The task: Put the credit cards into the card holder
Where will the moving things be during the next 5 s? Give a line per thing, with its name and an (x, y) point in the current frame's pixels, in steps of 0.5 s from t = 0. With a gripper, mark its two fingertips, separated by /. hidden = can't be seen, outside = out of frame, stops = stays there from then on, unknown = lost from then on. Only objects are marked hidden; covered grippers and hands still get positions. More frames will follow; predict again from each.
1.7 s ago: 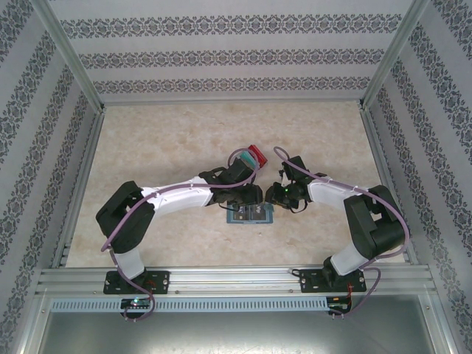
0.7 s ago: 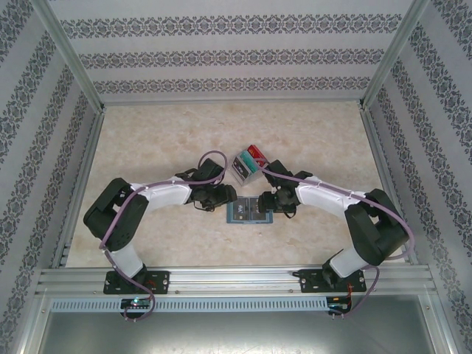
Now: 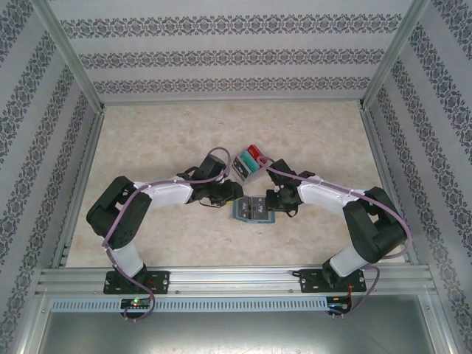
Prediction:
robot's left gripper: (236, 200)/(243, 197) (256, 197)/(263, 194) (255, 202)/(261, 198) (254, 201)/(261, 198) (254, 201)/(261, 198) (254, 201)/(261, 198) (246, 194)/(254, 191) (244, 205)/(251, 203) (248, 206)/(254, 205) stops
robot's right gripper: (270, 208)/(277, 208) (269, 204)/(278, 206) (275, 202)/(280, 203) (271, 200)/(280, 203) (270, 204)/(276, 206) (276, 204)/(276, 204) (275, 201)/(275, 201) (271, 201)/(271, 201) (269, 202)/(269, 202) (262, 205)/(262, 205) (260, 205)/(260, 205)

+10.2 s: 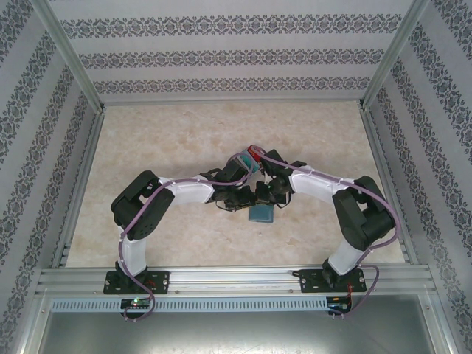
robot's right gripper: (260, 203)/(260, 203) (260, 203)/(260, 203) (259, 205)/(259, 205) (260, 206)/(260, 206) (261, 200)/(262, 201) (262, 199)/(263, 199) (267, 203)/(267, 203) (270, 205)/(270, 205) (271, 209)/(271, 209) (270, 207)/(270, 207) (268, 205)/(268, 205)

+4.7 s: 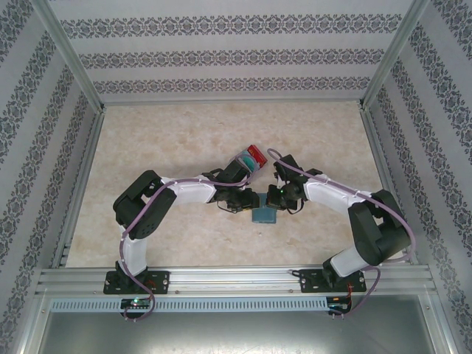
robot's left gripper: (253, 209)/(258, 207) (253, 209)/(258, 208) (253, 209)/(258, 208) (253, 209)/(257, 208) (253, 209)/(257, 208) (253, 209)/(257, 208) (253, 209)/(257, 208) (253, 209)/(256, 208) (253, 208)/(257, 207) (247, 209)/(253, 207) (243, 206)/(250, 204)
robot's right gripper: (270, 206)/(270, 206) (268, 205)/(268, 205) (266, 205)/(266, 205) (265, 205)/(265, 205) (265, 206)/(265, 206) (265, 206)/(265, 206) (265, 207)/(265, 207) (265, 206)/(265, 206) stops

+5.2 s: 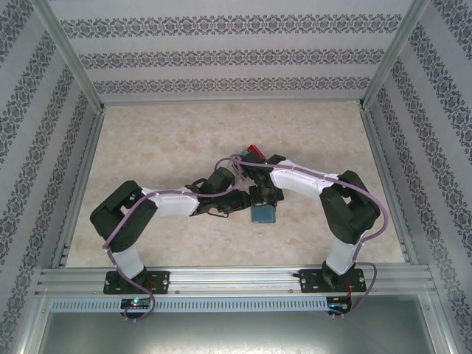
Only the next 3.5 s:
robot's left gripper: (243, 206)/(250, 204) (245, 205)/(253, 202) (250, 206)/(254, 205) (250, 206)/(253, 205) (250, 207)/(253, 206) (245, 203)/(251, 202) (178, 163)/(205, 160) (137, 169)/(163, 169)
robot's right gripper: (264, 204)/(266, 204) (266, 202)/(266, 202) (264, 205)/(264, 205) (261, 205)/(261, 205) (261, 206)/(261, 206) (258, 201)/(267, 201) (311, 165)/(339, 169) (310, 161)/(336, 162)

